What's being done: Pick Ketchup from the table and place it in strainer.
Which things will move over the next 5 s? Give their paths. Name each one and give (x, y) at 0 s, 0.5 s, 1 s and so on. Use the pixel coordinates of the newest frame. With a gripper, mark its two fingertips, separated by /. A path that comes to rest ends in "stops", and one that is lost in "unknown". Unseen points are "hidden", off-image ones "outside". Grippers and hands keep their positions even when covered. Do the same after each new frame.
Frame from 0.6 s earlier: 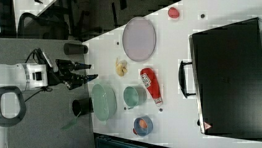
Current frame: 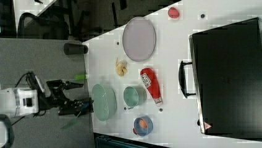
red ketchup bottle: (151, 85) (151, 85) (151, 85) (151, 84) (150, 84) (144, 83) (129, 80) (107, 88) (89, 95) (97, 97) (101, 98)
robot gripper: (83, 85)/(94, 101) (112, 87)/(123, 94) (132, 88)/(143, 88) (137, 86)/(148, 86) (143, 85)/(153, 85) (141, 83)/(151, 83) (126, 81)/(137, 81) (104, 89)/(114, 88) (86, 97)/(96, 96) (91, 100)/(99, 99) (87, 97)/(95, 99)

